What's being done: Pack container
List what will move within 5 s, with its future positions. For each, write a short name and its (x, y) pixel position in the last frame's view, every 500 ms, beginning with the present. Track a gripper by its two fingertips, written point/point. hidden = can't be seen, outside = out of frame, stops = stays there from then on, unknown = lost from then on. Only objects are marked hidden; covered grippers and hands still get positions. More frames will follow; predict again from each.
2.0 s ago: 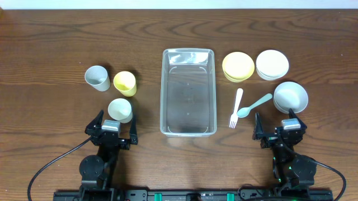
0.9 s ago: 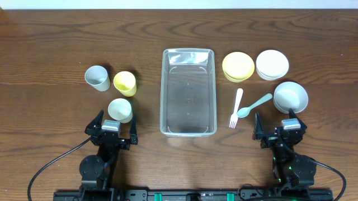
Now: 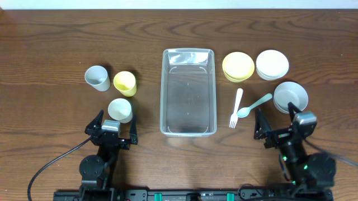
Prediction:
yellow bowl: (238, 66) (238, 66) (238, 66) (238, 67) (238, 68) (233, 69) (232, 69) (233, 54) (213, 39) (181, 61) (183, 69)
robot's right gripper: (255, 104)/(285, 99) (248, 70)/(278, 70) (239, 64)/(262, 75) (232, 73)/(249, 84) (233, 82)/(244, 90) (239, 79)/(246, 85) (243, 79)/(243, 79) (251, 60)/(251, 60) (207, 42)/(207, 42) (195, 65)/(195, 65) (194, 72)/(200, 74)

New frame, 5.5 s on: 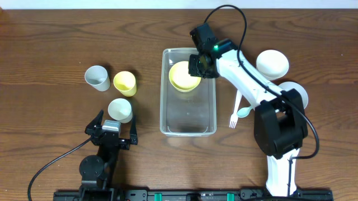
white bowl: (272, 65) (272, 65) (272, 65) (272, 65) (271, 68) (271, 70) (272, 70) (272, 70) (272, 69) (271, 60) (269, 45)
robot's right gripper: (192, 72)/(200, 74) (251, 36)/(268, 44) (273, 70)/(289, 80) (277, 71)/(290, 81) (277, 79)/(285, 85) (274, 81)/(284, 89) (281, 54)/(297, 64) (284, 64)/(299, 72) (283, 73)/(291, 77) (285, 73)/(285, 73) (280, 52)/(280, 52)

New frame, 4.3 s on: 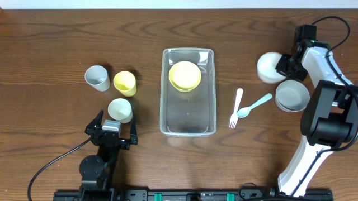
white bowl: (272, 68) (270, 52) (240, 43) (194, 49) (181, 62) (183, 71) (185, 75) stops
robot's right gripper: (286, 75)/(288, 76) (281, 72)/(281, 72) (257, 35)/(257, 35) (196, 54)/(196, 54) (195, 67)/(195, 67) (191, 70)/(202, 71) (201, 62)/(214, 64) (287, 63)/(303, 72) (312, 99)/(322, 110) (301, 106)/(310, 117) (299, 107)/(305, 113)

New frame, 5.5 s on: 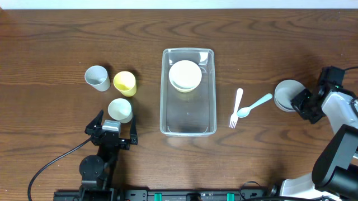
grey bowl: (290, 95) (285, 99) (276, 73) (230, 68) (200, 65) (191, 62) (184, 70) (184, 74) stops
robot's right gripper: (299, 108)/(301, 111) (296, 111)/(296, 111) (285, 79)/(285, 79) (228, 68)/(229, 68) (213, 64)/(214, 64) (203, 69)/(203, 69) (196, 74)/(196, 74) (189, 76)/(202, 77) (184, 58)/(199, 59) (233, 52)/(252, 56) (245, 74)/(262, 80)

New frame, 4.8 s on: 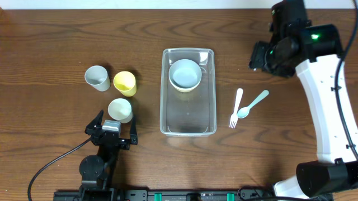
mint green spoon: (252, 104) (252, 104) (252, 104) (253, 105) (254, 105) (254, 105) (252, 99) (242, 87) (225, 79) (210, 80) (200, 88)
robot's right gripper: (247, 60)/(265, 66) (242, 92)/(258, 98) (241, 103)/(252, 110) (248, 106)/(256, 112) (250, 108)/(254, 111) (252, 108)/(254, 109) (249, 103)/(251, 103) (241, 85)/(243, 86) (215, 80)/(217, 80) (203, 82)/(205, 82) (198, 82)/(206, 82)

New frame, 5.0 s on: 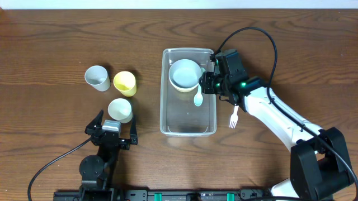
white plastic fork: (236, 108) (236, 108) (236, 108) (236, 108) (236, 108) (236, 108) (235, 108) (235, 106) (234, 108) (233, 109) (229, 111)
robot's right gripper: (198, 82)/(206, 82) (210, 68)/(220, 70) (240, 94)/(249, 98) (233, 107)/(242, 111) (233, 107)/(242, 111) (233, 101)/(243, 104) (235, 95)/(240, 96) (235, 93)/(237, 94) (231, 95)/(238, 96) (233, 95)/(237, 96) (234, 96)/(235, 96)

